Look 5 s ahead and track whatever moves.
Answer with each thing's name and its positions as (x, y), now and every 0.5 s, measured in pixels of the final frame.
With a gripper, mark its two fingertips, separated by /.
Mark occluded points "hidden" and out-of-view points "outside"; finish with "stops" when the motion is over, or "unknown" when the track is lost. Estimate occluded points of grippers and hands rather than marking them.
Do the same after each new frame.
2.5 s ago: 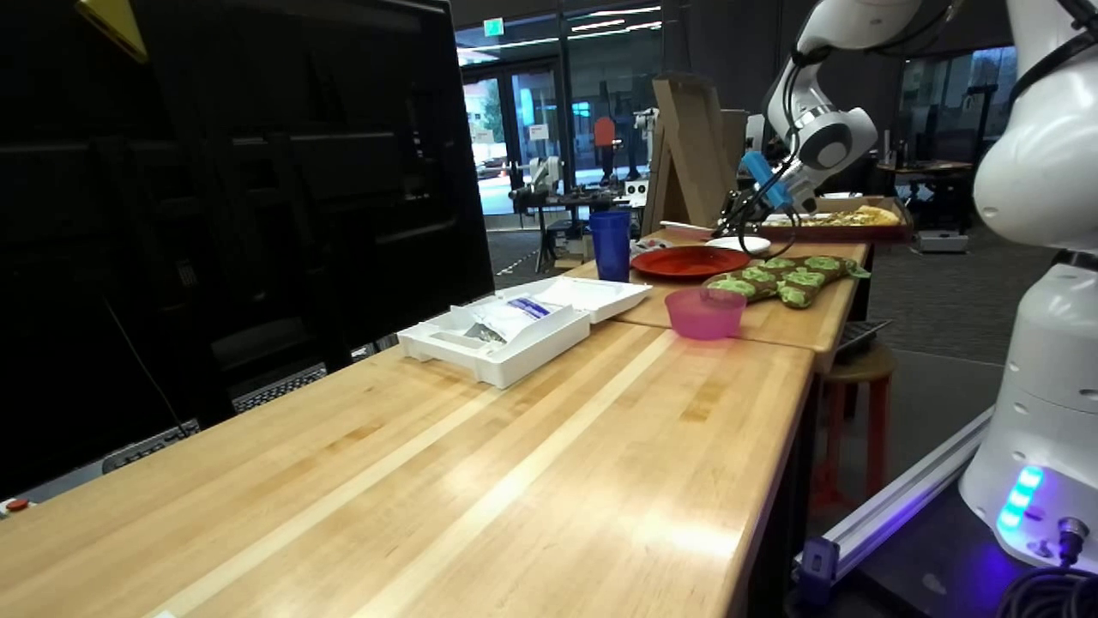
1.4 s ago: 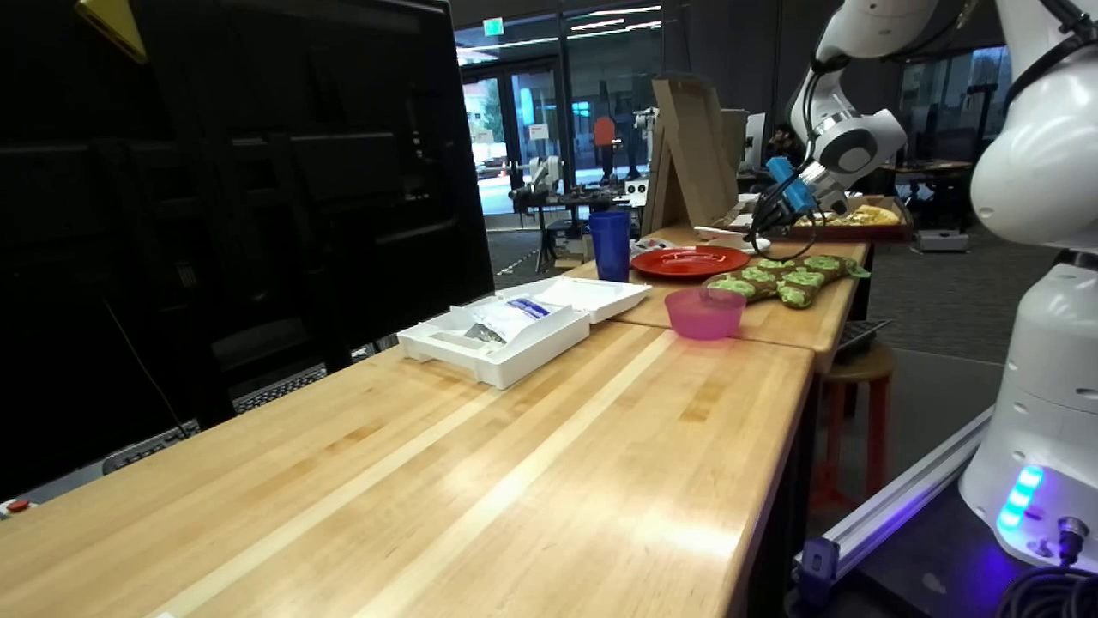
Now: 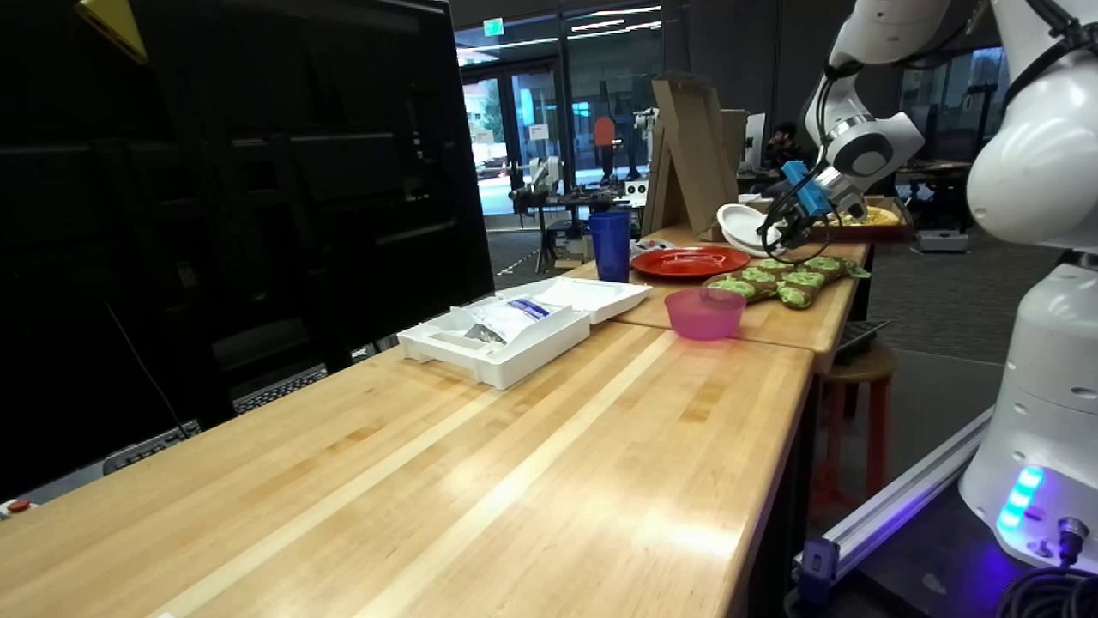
gripper: (767, 251)/(758, 233) (775, 250)/(761, 222) (771, 235)/(757, 206) (770, 222)/(757, 192) (783, 231)/(768, 201) (789, 231)/(764, 202) (783, 215)/(753, 187) (774, 219)/(738, 194) (773, 213)/(740, 185) (773, 211)/(740, 183) (785, 203)/(747, 180)

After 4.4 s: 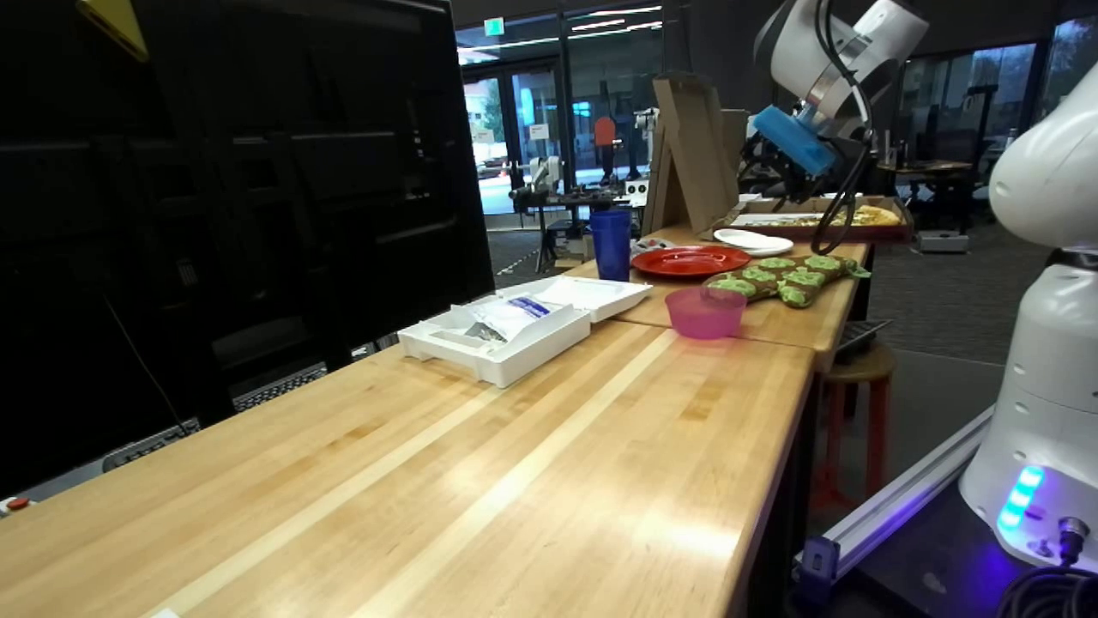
gripper: (773, 211)/(740, 182) (781, 207)/(745, 181) (794, 200)/(752, 183) (806, 191)/(760, 185) (809, 183)/(763, 178) (810, 187)/(764, 187) (827, 194)/(784, 204) (834, 201)/(798, 218) (818, 218)/(786, 235) (797, 230)/(767, 247) (798, 244)/(770, 259)

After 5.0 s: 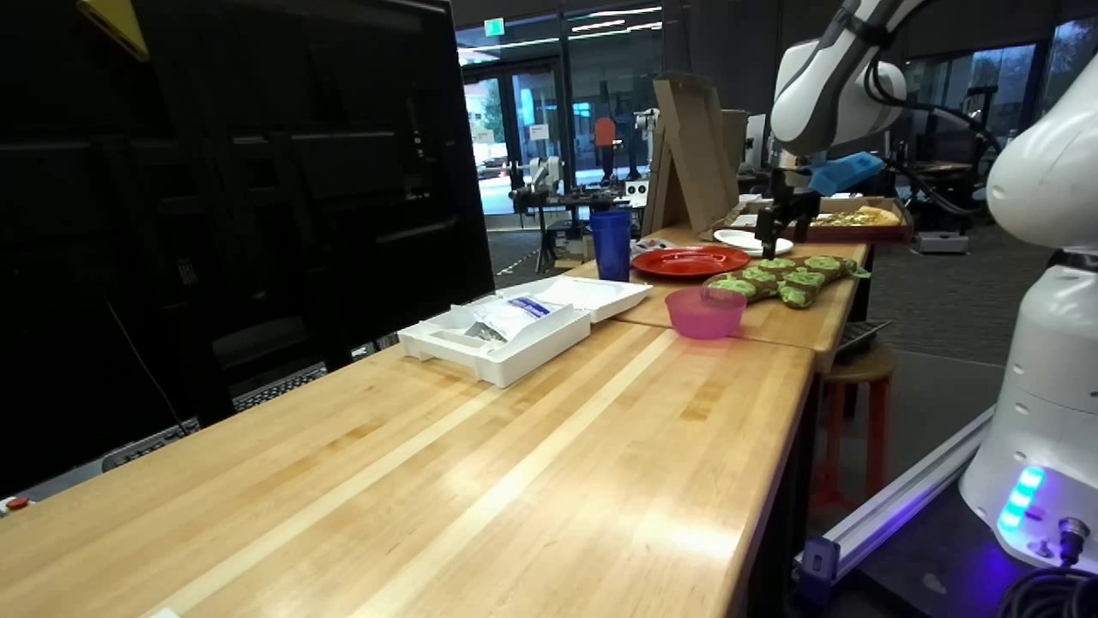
gripper: (798, 244)/(770, 259) (813, 252)/(784, 267) (822, 252)/(790, 264) (821, 254)/(789, 263) (823, 257)/(792, 265) (818, 262)/(804, 266) (819, 261)/(812, 263) (834, 252)/(811, 258) (839, 248)/(808, 257) (838, 244)/(807, 253) (821, 233)/(798, 242)

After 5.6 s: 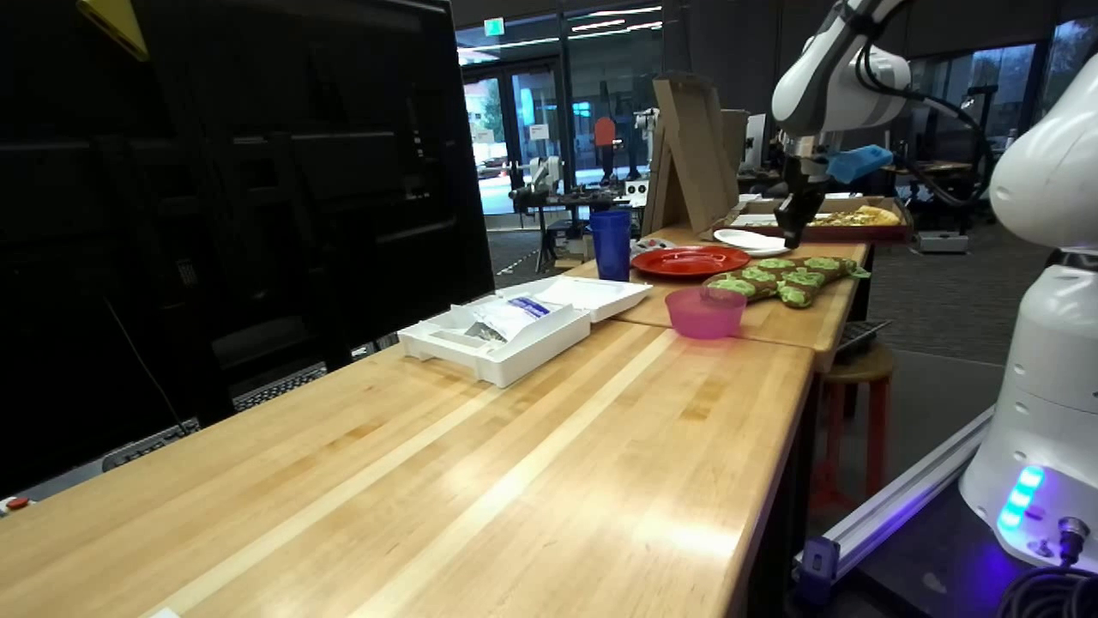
green patterned oven mitt: (782, 280) (782, 280) (782, 280) (785, 278) (792, 275) (801, 274) (809, 272) stops
gripper: (792, 248)/(790, 249) (786, 255)/(786, 255) (777, 269)/(777, 269) (776, 278)/(776, 278) (794, 273)/(793, 273) (817, 265)/(817, 265) (814, 260)/(813, 260) (810, 241)/(810, 241) (791, 236)/(791, 236) (784, 227)/(774, 233) (797, 211)/(769, 223)

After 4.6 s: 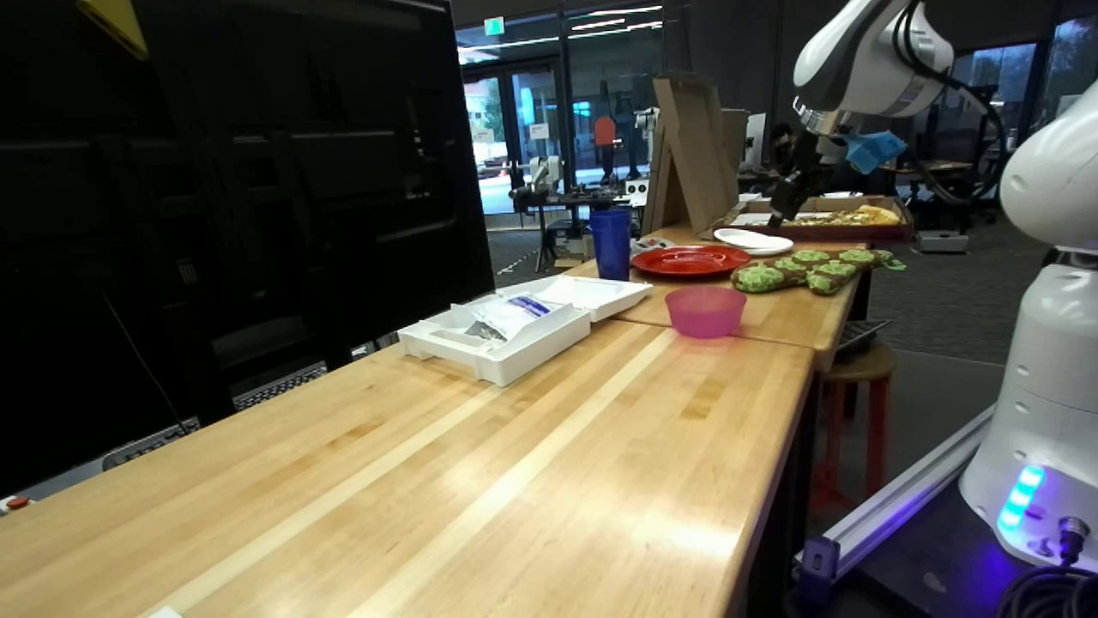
gripper: (786, 221)/(773, 229) (795, 213)/(767, 224) (787, 213)/(759, 224) (755, 231)/(737, 232) (751, 238)/(740, 235) (738, 245)/(732, 242) (722, 252)/(718, 249) (709, 278)/(705, 275) (706, 288)/(705, 284) (707, 285)/(707, 281) (715, 281)/(713, 276)

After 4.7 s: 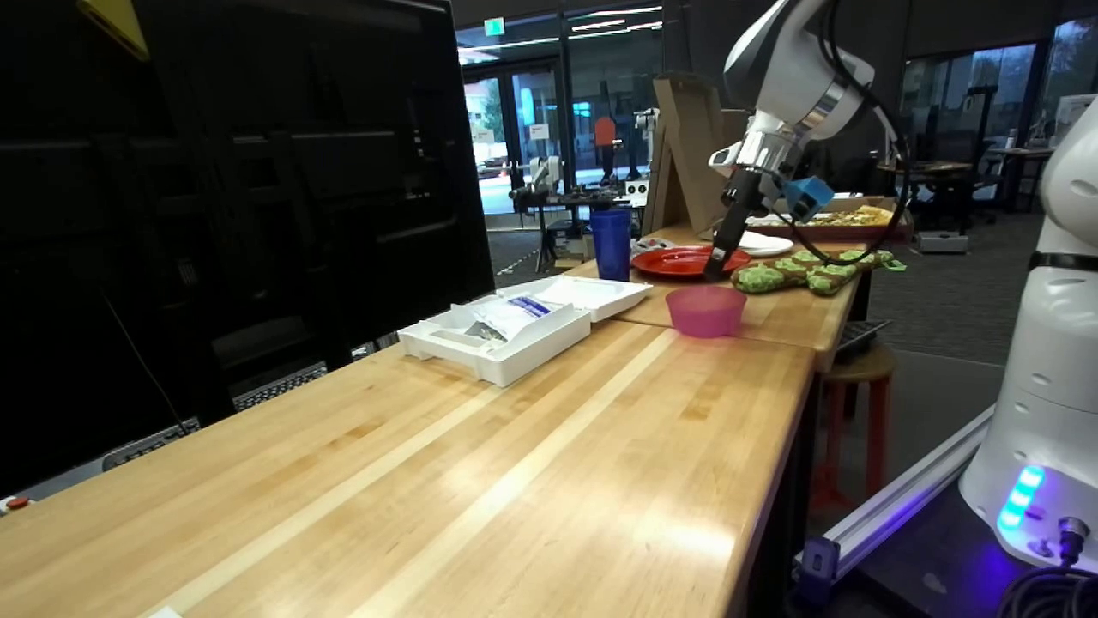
pink plastic bowl: (705, 312) (705, 312) (705, 312) (705, 312) (713, 309) (713, 301) (705, 288) (696, 267) (694, 242) (699, 225) (701, 224)
gripper: (709, 281)/(709, 277) (719, 286)/(718, 282) (721, 296)/(718, 292) (717, 301)/(715, 298) (716, 301)/(716, 301) (713, 300)/(713, 300) (702, 284)/(702, 283) (694, 265)/(694, 265) (698, 238)/(697, 238) (706, 223)/(705, 223) (709, 220)/(709, 220)

